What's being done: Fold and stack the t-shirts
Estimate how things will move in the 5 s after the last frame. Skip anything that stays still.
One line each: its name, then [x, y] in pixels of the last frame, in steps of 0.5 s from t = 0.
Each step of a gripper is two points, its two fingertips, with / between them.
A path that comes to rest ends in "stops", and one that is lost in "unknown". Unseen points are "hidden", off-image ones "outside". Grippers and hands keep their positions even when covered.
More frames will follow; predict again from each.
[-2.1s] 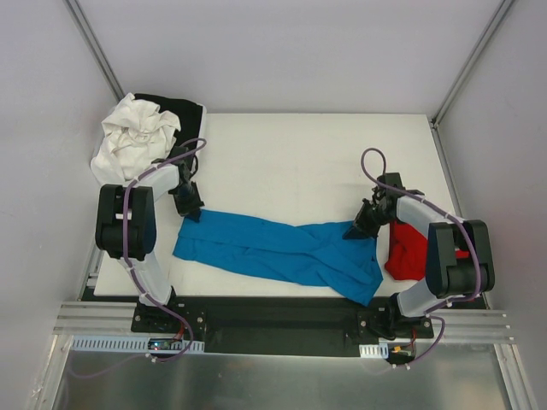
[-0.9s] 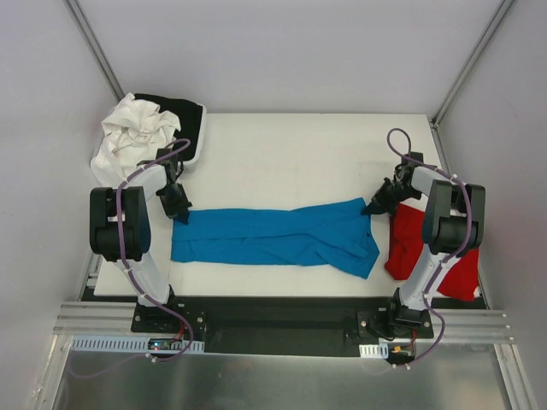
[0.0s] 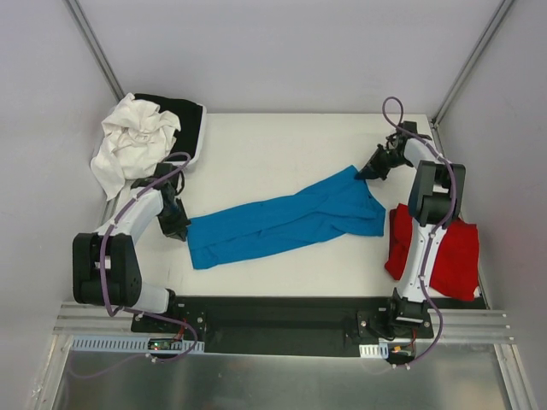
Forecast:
robot's left gripper: [183, 238]/[184, 238] [218, 209]/[219, 209] [216, 236]/[216, 236] [201, 237]/[202, 237] [208, 238]/[209, 238] [214, 223]/[214, 223] [207, 235]/[207, 235] [196, 239]/[197, 239] [204, 243]/[204, 243] [206, 246]/[207, 245] [206, 249]/[206, 249]
robot's right gripper: [356, 177]/[356, 177] [326, 193]/[326, 193] [340, 248]/[340, 248] [352, 236]/[352, 236] [359, 211]/[359, 211] [379, 204]/[379, 204] [362, 227]/[362, 227] [358, 233]/[358, 233] [366, 217]/[366, 217] [362, 221]/[362, 221] [359, 191]/[359, 191]

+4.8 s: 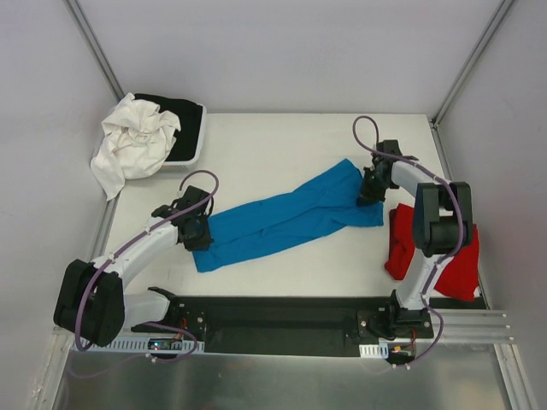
blue t-shirt: [290, 216] [290, 212] [290, 208] [290, 206] [291, 207] [291, 207] [291, 207] [301, 207] [303, 210] [301, 216] [299, 222]
robot's left gripper: [205, 247]/[206, 247] [211, 255]/[212, 255] [224, 231]/[225, 231] [226, 244]/[227, 244] [240, 256]/[241, 256] [233, 244]/[233, 244] [220, 245]/[220, 245] [245, 251]/[245, 251] [246, 260]/[246, 260] [246, 272]/[247, 272] [237, 271]/[238, 271]
robot's right gripper: [359, 204]/[359, 204] [356, 176]/[356, 176] [351, 194]/[351, 194] [354, 205]/[354, 205] [353, 207]/[353, 207] [354, 211]/[354, 211] [354, 211]/[354, 211] [355, 213]/[355, 213] [357, 213]/[357, 213] [357, 200]/[357, 200] [351, 179]/[351, 179]

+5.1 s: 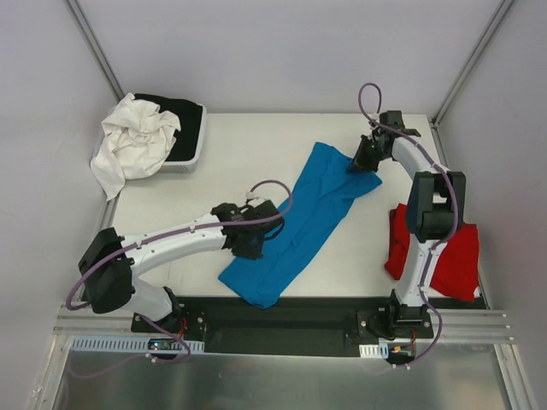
blue t-shirt: [298, 224] [298, 224] [298, 224] [298, 224] [298, 224] [298, 224] [298, 224] [290, 223] [275, 222] stops
robot's left gripper: [249, 255]/[250, 256] [248, 239]/[248, 239] [244, 239]/[245, 239] [243, 232]/[244, 232] [234, 228]/[235, 228] [235, 229]/[236, 229] [238, 227]/[239, 227] [246, 221]/[246, 221] [247, 222]/[248, 222] [255, 217]/[255, 217] [242, 236]/[243, 236]
robot's right gripper: [347, 171]/[347, 171] [327, 159]/[327, 159] [345, 172]/[345, 172] [349, 174]/[349, 174] [353, 160]/[353, 160] [368, 169]/[368, 169] [366, 189]/[366, 189] [343, 178]/[343, 178] [313, 175]/[313, 175] [349, 175]/[349, 175] [320, 222]/[325, 222]

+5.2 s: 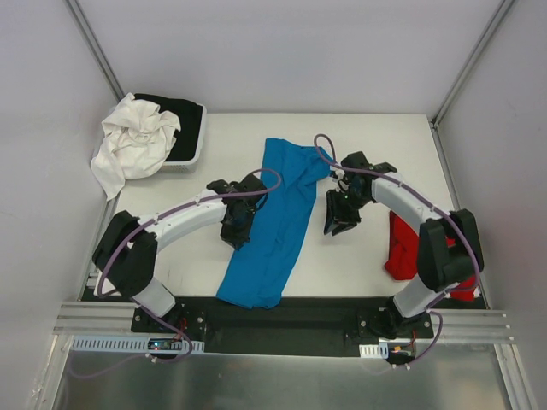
blue t-shirt: [275, 222] [275, 222] [275, 222] [275, 222] [282, 221] [290, 220] [296, 218] [301, 217] stops
robot's left gripper: [238, 247]/[239, 247] [227, 273]/[233, 274] [242, 263]/[243, 263] [250, 281]/[251, 281] [253, 282]/[254, 283] [281, 285]/[281, 285] [289, 283]/[290, 284] [291, 282]/[292, 282] [296, 245]/[305, 250] [246, 267]/[258, 270] [250, 262]/[262, 265]
robot's right gripper: [325, 233]/[332, 234] [314, 262]/[324, 265] [303, 238]/[303, 238] [287, 175]/[287, 175] [286, 191]/[286, 191] [292, 177]/[292, 177] [294, 174]/[294, 174] [301, 162]/[301, 162] [319, 170]/[323, 172] [327, 252]/[344, 261] [325, 238]/[333, 247]

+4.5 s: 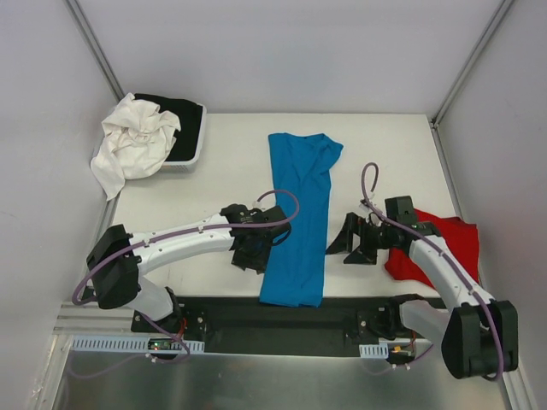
robot's left gripper: [246, 267]/[258, 270] [251, 261]/[263, 264] [249, 260]/[262, 263] [234, 262]/[258, 266] [221, 275]/[253, 278] [234, 289]/[264, 290] [265, 283]/[276, 284] [254, 287]/[266, 288] [254, 294]/[266, 295] [290, 265]/[291, 266] [270, 285]/[271, 285]
robot's right gripper: [326, 251]/[344, 260] [325, 238]/[334, 247] [359, 243]/[386, 249] [355, 265]/[389, 261] [343, 282]/[374, 281] [328, 292]/[356, 292] [325, 292]/[349, 291] [322, 292]/[346, 290] [316, 292]/[340, 289] [307, 260]/[307, 260] [316, 277]/[316, 277]

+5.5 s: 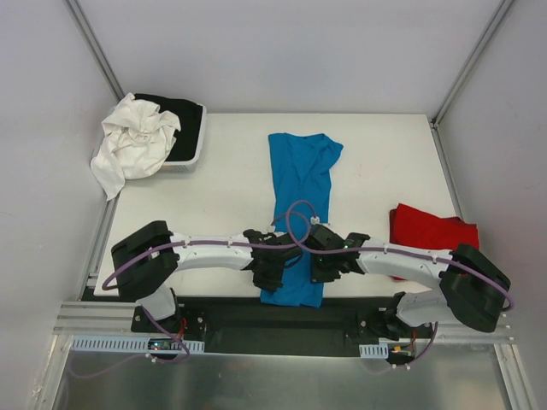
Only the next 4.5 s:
robot's left gripper: [273, 290]/[274, 290] [281, 283]/[282, 283] [282, 273]/[284, 273] [266, 293]/[267, 293] [261, 296]/[270, 298] [261, 295]/[271, 297] [254, 290]/[269, 293] [259, 293]/[274, 296] [270, 296]/[270, 296] [284, 282]/[285, 282]
robot's right gripper: [312, 281]/[312, 281] [312, 264]/[312, 264] [307, 256]/[316, 257] [314, 287]/[332, 289] [315, 298]/[332, 299] [312, 299]/[329, 301] [317, 302]/[317, 302] [315, 302]/[315, 302] [318, 301]/[318, 301] [315, 285]/[316, 285]

